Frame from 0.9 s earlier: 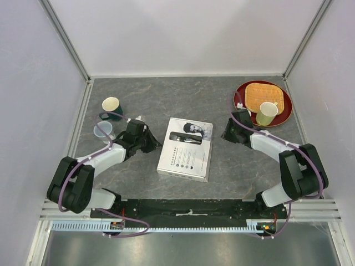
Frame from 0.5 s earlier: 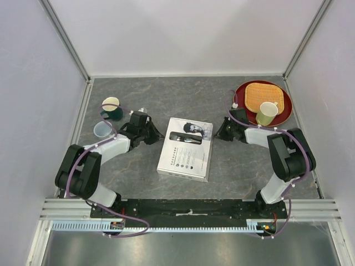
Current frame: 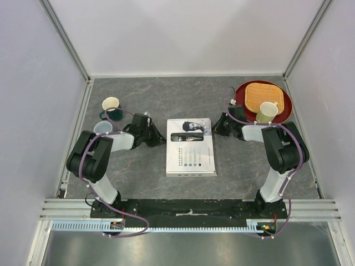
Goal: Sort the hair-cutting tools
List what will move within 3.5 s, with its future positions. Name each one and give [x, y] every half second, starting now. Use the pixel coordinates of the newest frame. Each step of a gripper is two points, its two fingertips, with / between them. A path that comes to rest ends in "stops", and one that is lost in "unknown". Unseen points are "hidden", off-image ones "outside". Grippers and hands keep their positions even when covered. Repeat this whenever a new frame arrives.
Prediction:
robot's left gripper: [167, 141]/[167, 141] [160, 139]/[161, 139] [163, 160]/[163, 160] [166, 164]/[166, 164] [168, 167]/[168, 167] [160, 165]/[164, 163] [142, 146]/[156, 142] [132, 138]/[149, 134]
robot's right gripper: [210, 130]/[210, 130] [219, 131]/[219, 131] [220, 166]/[220, 166] [218, 173]/[218, 173] [215, 173]/[215, 173] [225, 165]/[229, 166] [233, 135]/[252, 140] [253, 124]/[273, 130]

